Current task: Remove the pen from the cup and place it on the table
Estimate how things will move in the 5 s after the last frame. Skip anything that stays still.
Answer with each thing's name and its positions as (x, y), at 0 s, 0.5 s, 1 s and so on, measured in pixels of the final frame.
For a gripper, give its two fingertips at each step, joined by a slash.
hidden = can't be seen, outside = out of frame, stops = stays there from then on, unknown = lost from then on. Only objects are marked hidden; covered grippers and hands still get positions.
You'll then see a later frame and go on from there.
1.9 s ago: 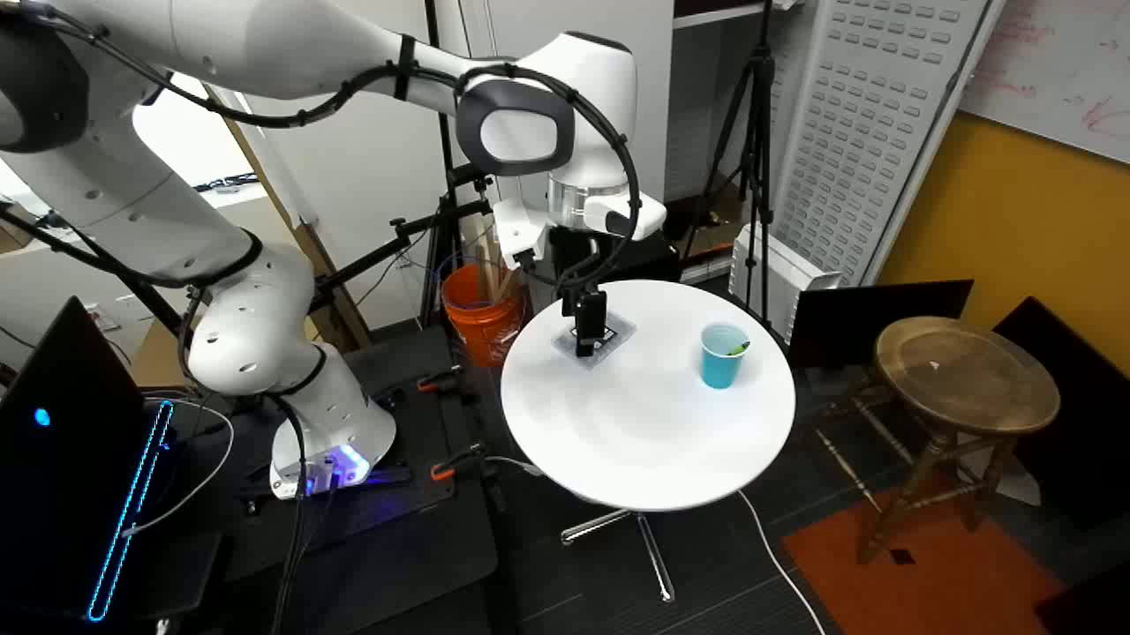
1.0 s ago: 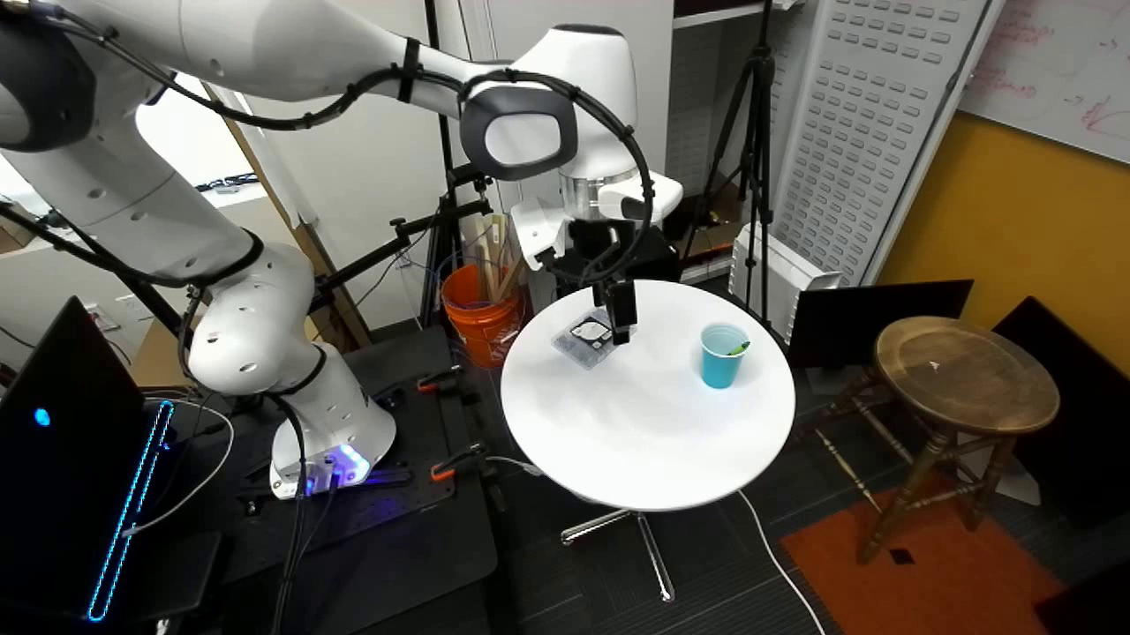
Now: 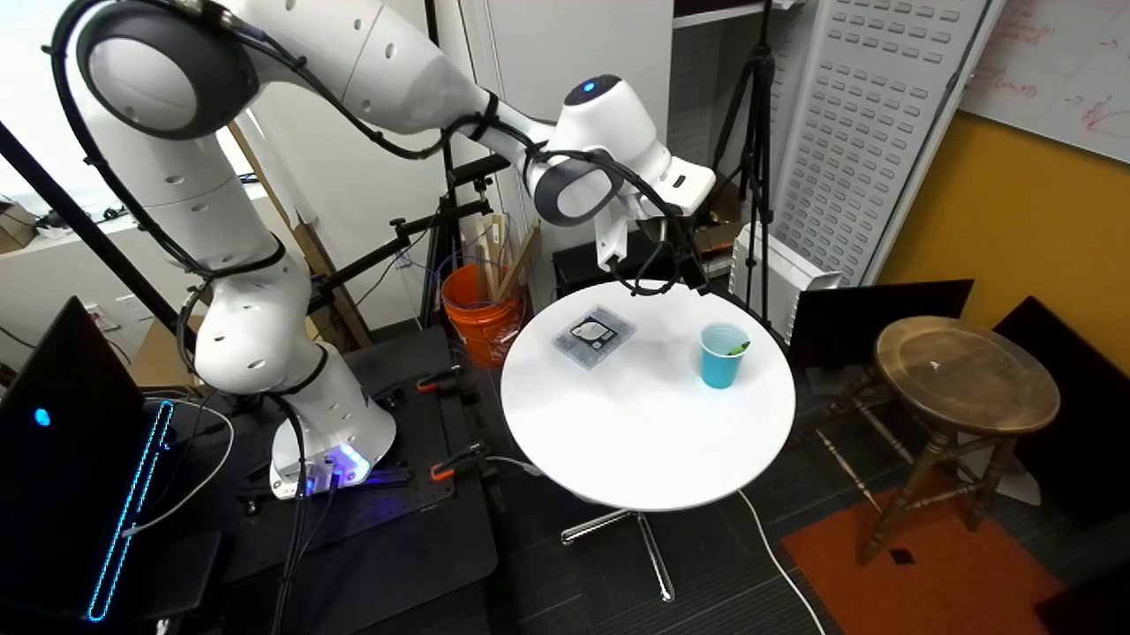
gripper: (708, 291)/(696, 256) (731, 314)/(724, 279) (746, 330)/(738, 297) (743, 339)/(737, 307) (744, 337)/(741, 318) (739, 340)/(736, 325) (735, 345)/(732, 331) (739, 347)/(736, 333) (740, 352)/(738, 339) stops

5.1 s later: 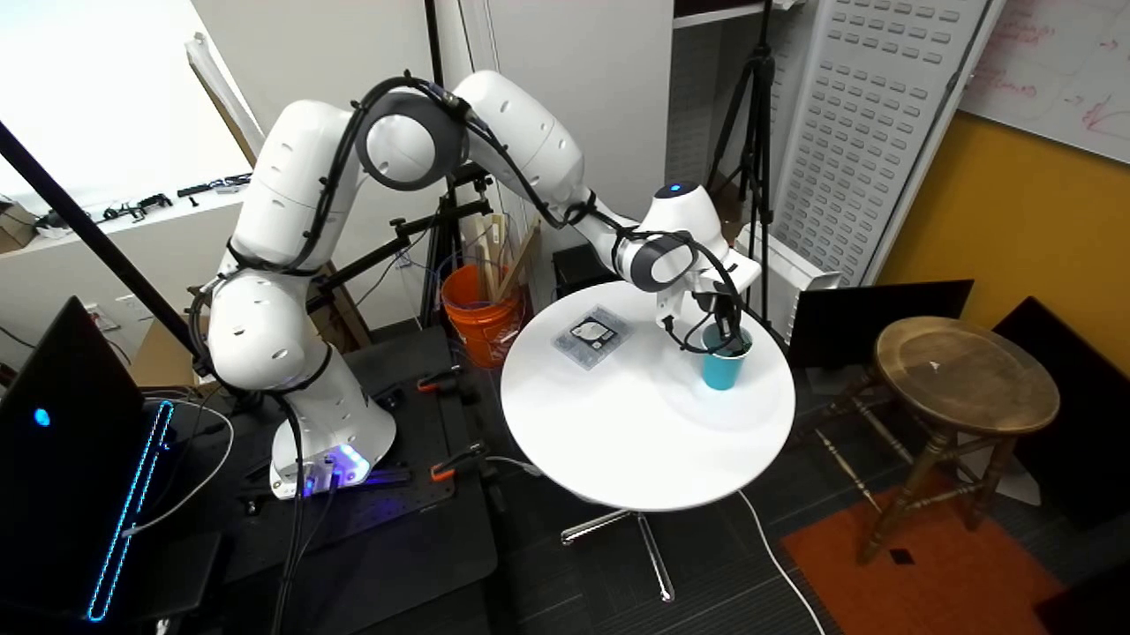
green pen: (727, 358) (729, 358) (730, 357) (735, 350) (741, 335) (742, 312) (724, 329) (694, 350) (671, 385) (666, 418) (669, 436)
gripper: (742, 355)/(740, 344) (743, 352)/(742, 349) (742, 348)/(741, 344) (755, 339)/(754, 335) (758, 317)/(756, 313) (757, 294)/(755, 290) (743, 316)/(743, 311) (703, 350)/(705, 344) (682, 394)/(685, 389) (675, 434)/(678, 429) (678, 438)/(681, 433)

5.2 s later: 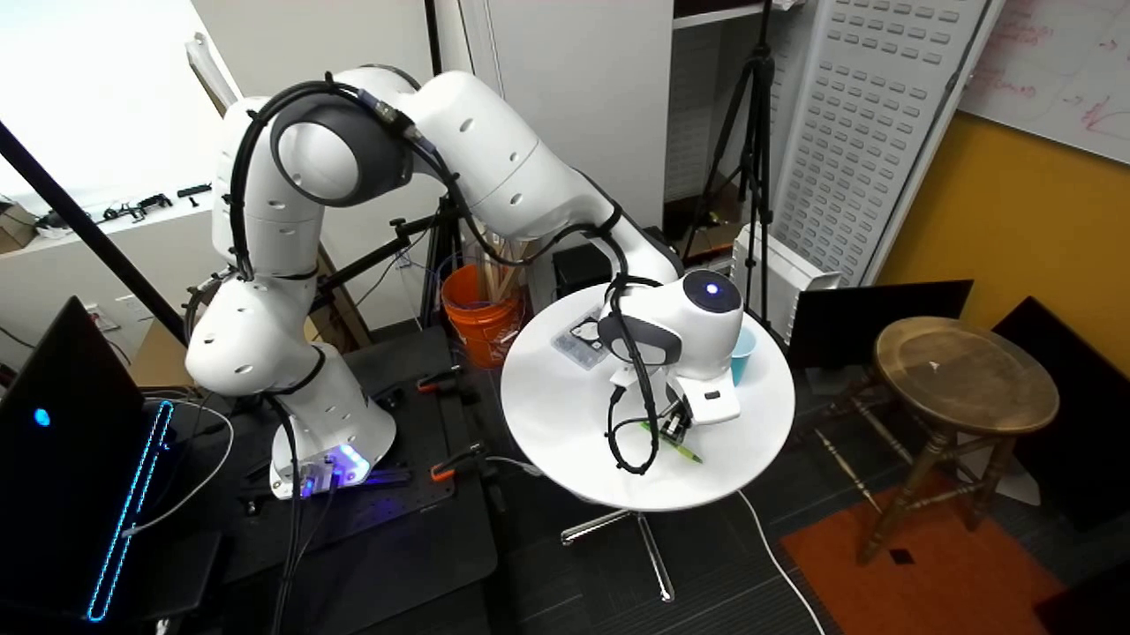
blue plastic cup: (729, 355) (729, 355) (729, 355) (729, 355) (729, 355) (729, 355) (730, 355) (735, 358) (746, 362) (750, 347) (736, 312)
gripper: (679, 440)/(686, 427) (691, 438)/(705, 401) (720, 399)/(729, 357) (722, 363)/(726, 323) (731, 364)/(732, 325) (739, 376)/(740, 338) (743, 387)/(743, 350) (747, 384)/(746, 364) (752, 371)/(752, 369) (760, 351)/(760, 349) (750, 312)/(749, 311)

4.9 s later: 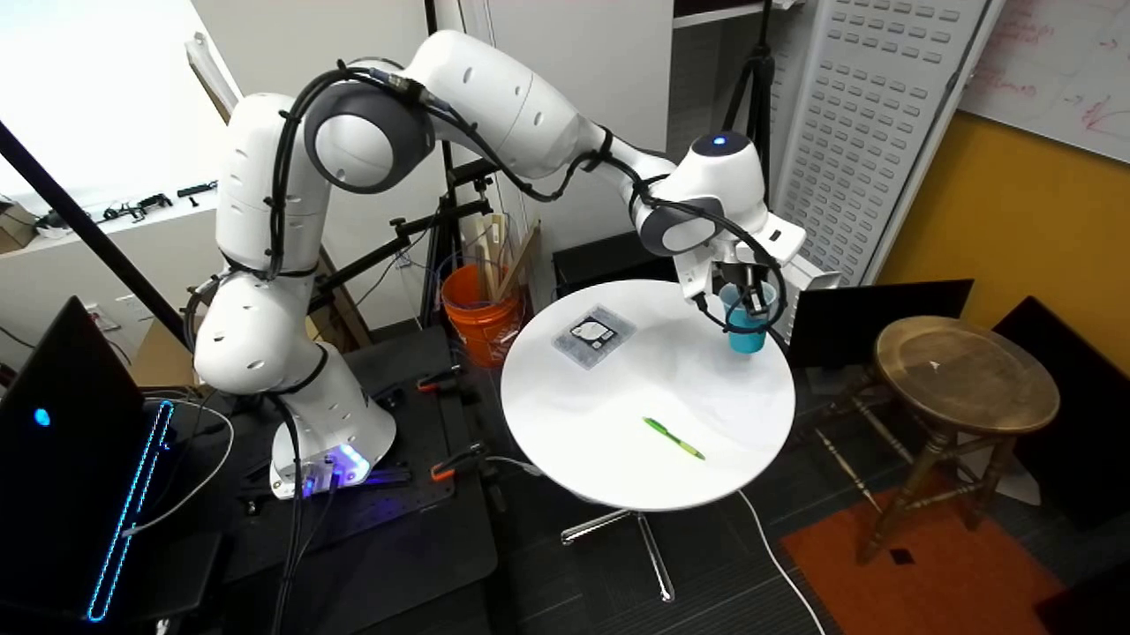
blue plastic cup: (747, 319) (707, 293) (667, 286) (645, 286) (644, 287) (650, 289) (652, 283) (657, 287) stops
gripper: (758, 322)/(757, 320) (719, 292)/(718, 290) (681, 285)/(680, 284) (657, 286)/(656, 285) (657, 290)/(656, 288) (664, 289)/(663, 288) (667, 282)/(666, 281) (677, 285)/(661, 275) (685, 286)/(657, 267) (686, 276)/(657, 256) (683, 263)/(654, 244)

